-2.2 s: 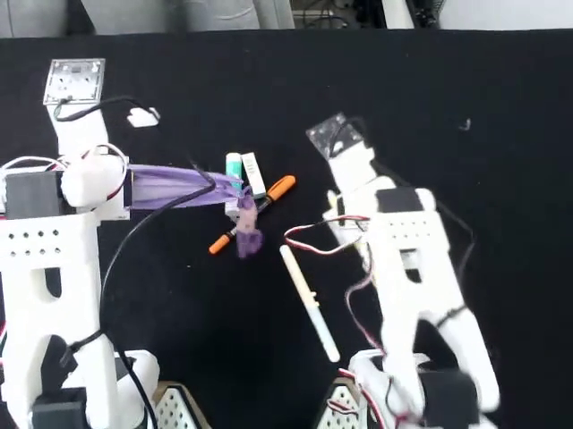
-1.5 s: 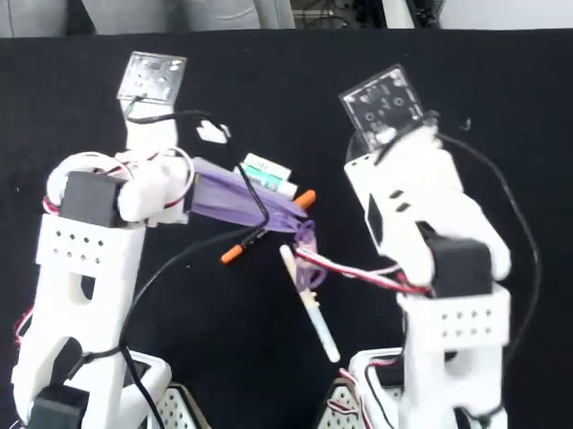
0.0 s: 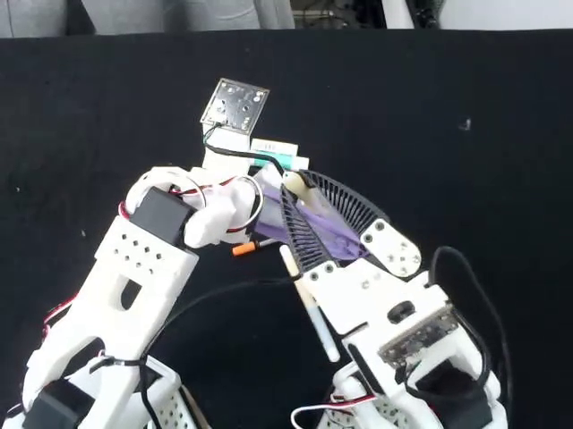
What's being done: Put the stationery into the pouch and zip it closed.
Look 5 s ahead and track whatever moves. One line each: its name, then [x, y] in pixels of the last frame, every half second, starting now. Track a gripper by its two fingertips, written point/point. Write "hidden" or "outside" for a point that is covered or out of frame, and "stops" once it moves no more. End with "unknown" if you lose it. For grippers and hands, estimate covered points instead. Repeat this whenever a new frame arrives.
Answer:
purple mesh pouch: [309, 211] [309, 211] [309, 211] [298, 205] [285, 199] [229, 177] [167, 156] [110, 143] [93, 152] [105, 152] [113, 152]
yellow pen: [309, 197] [316, 202] [306, 217] [292, 209] [276, 201] [222, 184] [158, 165] [100, 155] [87, 165] [99, 164] [107, 163]
left gripper: [261, 196]/[266, 187] [261, 196]/[266, 187] [261, 196]/[266, 187] [251, 193]/[255, 184] [238, 191]/[242, 182] [184, 181]/[186, 172] [122, 171]/[120, 162] [65, 167]/[62, 158] [52, 174]/[48, 166] [63, 172]/[60, 164] [72, 171]/[68, 162]
right gripper: [283, 185]/[301, 170] [300, 198]/[318, 184] [292, 217]/[309, 202] [277, 209]/[292, 194] [263, 201]/[280, 184] [271, 185]/[318, 156] [277, 170]/[334, 137] [283, 156]/[350, 123] [302, 170]/[368, 155] [313, 194]/[365, 194] [309, 204]/[350, 211]

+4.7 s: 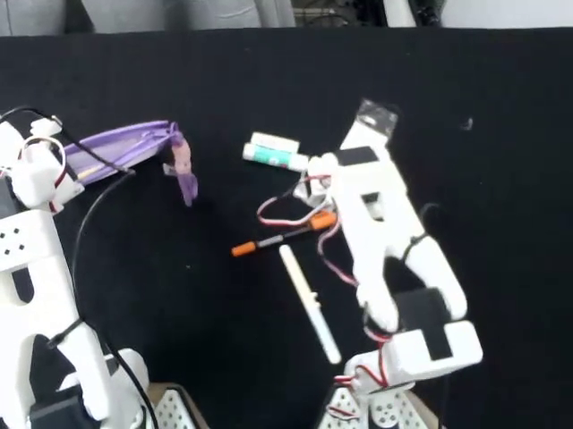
purple mesh pouch: [113, 152] [113, 152] [113, 152] [134, 147] [179, 142] [212, 156] [218, 158] [240, 160] [245, 160] stops
yellow pen: [107, 163] [107, 163] [107, 163] [124, 154] [163, 141] [199, 162] [206, 166] [226, 165] [231, 164] stops
orange and black pen: [286, 235] [286, 235] [292, 240] [297, 229] [309, 182] [336, 154] [310, 148] [294, 163] [272, 154] [261, 163] [268, 152]
left gripper: [72, 171]/[68, 162] [72, 171]/[68, 162] [72, 171]/[69, 162] [91, 164]/[88, 155] [129, 153]/[127, 144] [164, 163]/[163, 154] [171, 165]/[170, 156] [193, 167]/[193, 158] [199, 167]/[199, 158] stops
right gripper: [313, 202]/[358, 207] [306, 205]/[345, 213] [307, 202]/[330, 208] [306, 186]/[321, 189] [311, 131]/[328, 131] [331, 109]/[358, 102] [305, 120]/[342, 111] [291, 146]/[334, 134] [268, 140]/[309, 130] [252, 152]/[283, 139] [254, 140]/[286, 125]

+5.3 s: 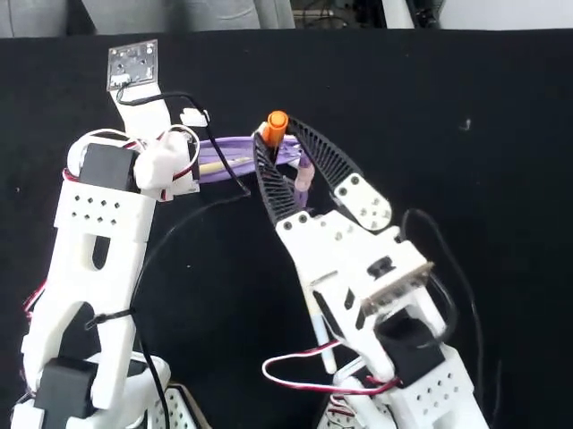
purple mesh pouch: [245, 158] [244, 159] [244, 159] [243, 160] [236, 156] [230, 149] [225, 142] [219, 135] [225, 126] [256, 125] [244, 154]
yellow pen: [231, 164] [230, 164] [229, 165] [228, 165] [221, 163] [218, 156] hidden hidden hidden [240, 125] hidden
orange and black pen: [271, 146] [260, 152] [248, 158] [236, 164] [228, 161] [227, 151] [223, 138] [217, 128] [221, 120] [250, 127] [254, 156]
left gripper: [199, 167]/[199, 158] [198, 167]/[198, 158] [196, 167]/[196, 158] [195, 166]/[195, 157] [188, 162]/[188, 154] [182, 150]/[182, 141] [175, 135]/[175, 127] [168, 122]/[169, 113] [172, 112]/[173, 103] [200, 120]/[202, 111] [196, 144]/[198, 135]
right gripper: [256, 133]/[287, 117] [250, 143]/[285, 122] [245, 152]/[283, 127] [239, 162]/[280, 132] [241, 161]/[301, 116] [273, 158]/[337, 117] [289, 153]/[355, 121] [294, 163]/[357, 134] [308, 182]/[368, 152] [316, 181]/[378, 154] [344, 174]/[408, 157]

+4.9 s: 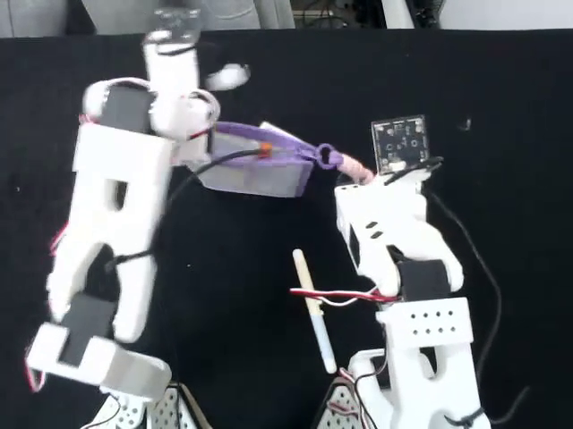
purple mesh pouch: [253, 160] [206, 132] [147, 132] [111, 129] [106, 128] [106, 128] [106, 128] [155, 114] [225, 123] [259, 138] [283, 153]
yellow pen: hidden hidden [133, 156] [110, 154] [104, 154] [104, 154] [104, 154] [152, 139] [218, 146] hidden hidden
orange and black pen: [254, 156] hidden [131, 154] [111, 154] [106, 154] [106, 154] [106, 154] [152, 139] [218, 146] hidden hidden
cream and light blue pen: [315, 311] [315, 311] [315, 311] [315, 311] [315, 311] [317, 310] [319, 308] [325, 285] [345, 228] [355, 178] [361, 132]
left gripper: [206, 147]/[209, 139] [157, 130]/[156, 121] [98, 131]/[96, 122] [60, 129]/[57, 120] [54, 128]/[51, 119] [54, 128]/[51, 119] [54, 128]/[51, 119] [107, 113]/[105, 104] [178, 117]/[178, 108] [217, 132]/[218, 124] [247, 149]/[248, 140]
right gripper: [343, 174]/[407, 157] [347, 173]/[412, 154] [319, 193]/[383, 167] [292, 227]/[350, 198] [288, 260]/[334, 236] [292, 268]/[322, 252] [296, 269]/[310, 263] [303, 240]/[316, 234] [331, 183]/[348, 177] [345, 136]/[368, 130] [355, 93]/[384, 87]

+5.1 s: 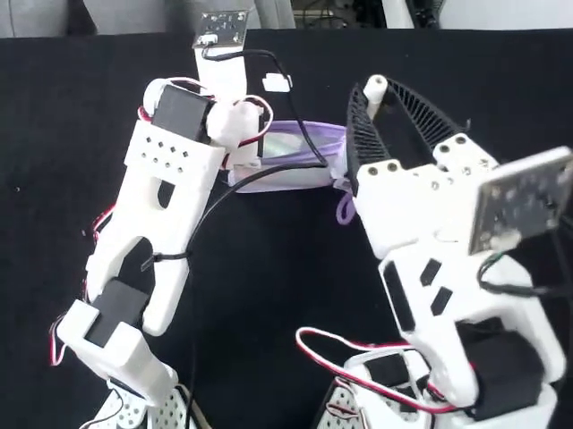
purple mesh pouch: [288, 156] [288, 156] [288, 156] [287, 156] [290, 155] [290, 154] [280, 152] [196, 132] [132, 128] [117, 125] [111, 122]
yellow pen: hidden hidden hidden hidden hidden hidden hidden [166, 150] [128, 152] [115, 149] [110, 145]
orange and black pen: hidden hidden hidden hidden hidden hidden hidden [167, 156] [129, 157] [116, 154] [111, 150]
cream and light blue pen: [363, 122] [358, 121] [354, 120] [349, 119] [337, 121] [321, 128] [289, 154] [193, 153] [131, 154] [117, 151] [112, 147]
left gripper: [252, 153]/[254, 144] [252, 152]/[253, 143] [251, 152]/[252, 143] [250, 151]/[252, 142] [250, 151]/[252, 142] [247, 150]/[248, 141] [231, 146]/[232, 137] [146, 131]/[144, 122] [86, 129]/[82, 121] [72, 128]/[67, 120] [67, 127]/[62, 119]
right gripper: [357, 85]/[387, 79] [358, 87]/[388, 81] [360, 89]/[390, 83] [361, 91]/[391, 85] [345, 93]/[373, 88] [338, 92]/[371, 90] [367, 85]/[434, 81] [386, 66]/[455, 67] [327, 84]/[392, 76] [297, 114]/[352, 101] [278, 145]/[321, 129]

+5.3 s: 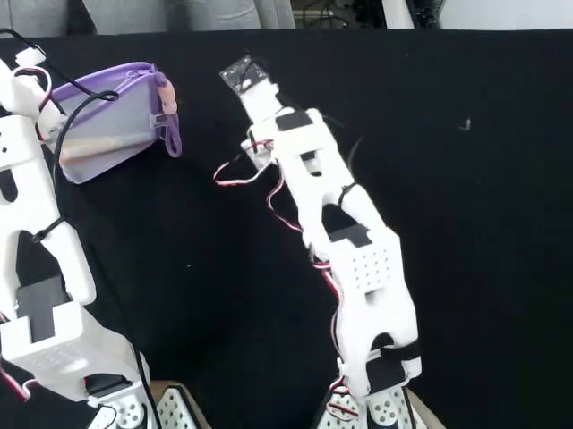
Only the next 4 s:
purple mesh pouch: [108, 121] [108, 121] [108, 121] [117, 115] [194, 108] [261, 134] [274, 154] stops
yellow pen: [107, 143] [107, 143] [107, 143] [116, 139] [188, 131] [249, 154] hidden hidden hidden
cream and light blue pen: [109, 145] [109, 145] [109, 145] [119, 140] [191, 131] [256, 148] [270, 139] stops
green and white glue stick: hidden [270, 163] hidden hidden hidden hidden [396, 27] [357, 45] [350, 63]
left gripper: [64, 126]/[59, 118] [64, 126]/[59, 118] [64, 126]/[59, 118] [73, 119]/[70, 111] [145, 112]/[142, 103] [212, 125]/[212, 116] [229, 143]/[230, 134] stops
right gripper: [267, 164]/[303, 146] [267, 168]/[294, 150] [266, 165]/[283, 155] [263, 145]/[280, 134] [331, 88]/[350, 81] [383, 47]/[406, 44] [381, 36]/[411, 31] [338, 48]/[374, 41] [329, 63]/[370, 56]

